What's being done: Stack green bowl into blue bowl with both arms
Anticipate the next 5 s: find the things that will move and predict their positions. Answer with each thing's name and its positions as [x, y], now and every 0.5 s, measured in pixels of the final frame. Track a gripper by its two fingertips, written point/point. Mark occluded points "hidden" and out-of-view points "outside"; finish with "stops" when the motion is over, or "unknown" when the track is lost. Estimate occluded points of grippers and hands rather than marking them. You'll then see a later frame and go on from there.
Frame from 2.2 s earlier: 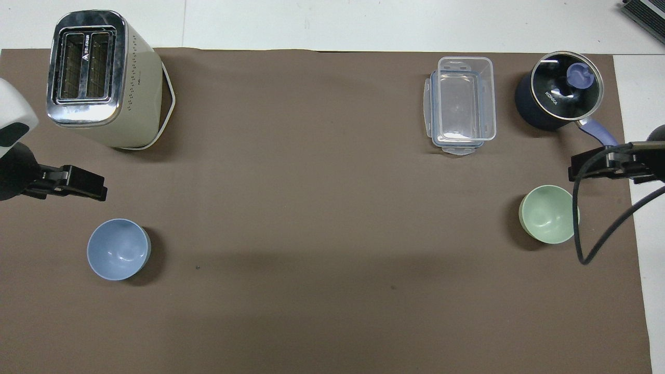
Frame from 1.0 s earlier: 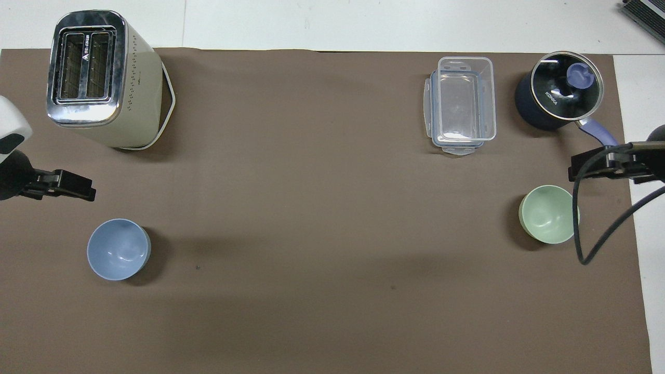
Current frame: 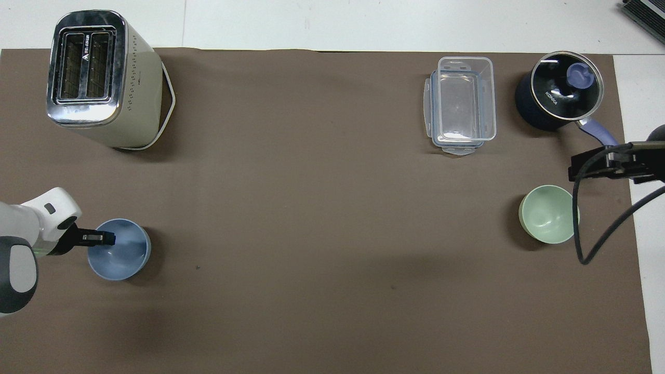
blue bowl: [118, 249] [118, 239] [151, 213] [188, 210] [262, 240] [334, 272] stops
robot's left gripper: [113, 240]/[92, 240] [97, 239]/[95, 239] [116, 213]/[114, 214] [201, 223]/[199, 223] [276, 248]/[274, 248] [311, 269]/[304, 269] [278, 221]/[240, 224] [190, 189]/[149, 188] [108, 185]/[61, 182] [88, 185]/[34, 186] [89, 185]/[35, 187]
robot's right gripper: [634, 177]/[573, 175] [634, 177]/[573, 175] [634, 177]/[573, 175] [641, 185]/[580, 182] [643, 176]/[582, 173] [639, 166]/[580, 163] [649, 172]/[598, 171] [612, 188]/[569, 188] [590, 207]/[553, 207] [591, 213]/[555, 214] [578, 215]/[565, 215]

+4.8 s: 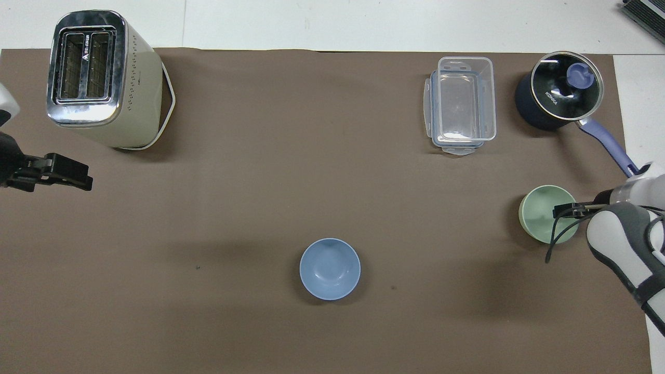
green bowl: [549, 214] [543, 216] [523, 230] [492, 239] [374, 256] [347, 263] [333, 267] stops
robot's right gripper: [582, 215]/[560, 215] [573, 215]/[571, 215] [551, 227]/[550, 227] [481, 237]/[479, 238] [389, 252]/[388, 253] [366, 258]/[364, 258] [360, 262]/[358, 262] [358, 259]/[355, 260] [383, 251]/[352, 255] [476, 220]/[430, 220] [578, 185]/[524, 181]

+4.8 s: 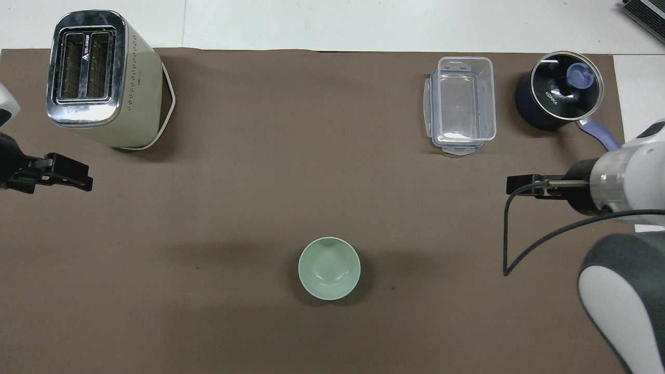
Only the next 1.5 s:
robot's right gripper: [559, 193]/[508, 190] [599, 172]/[542, 167] [615, 172]/[555, 167] [612, 173]/[553, 168]

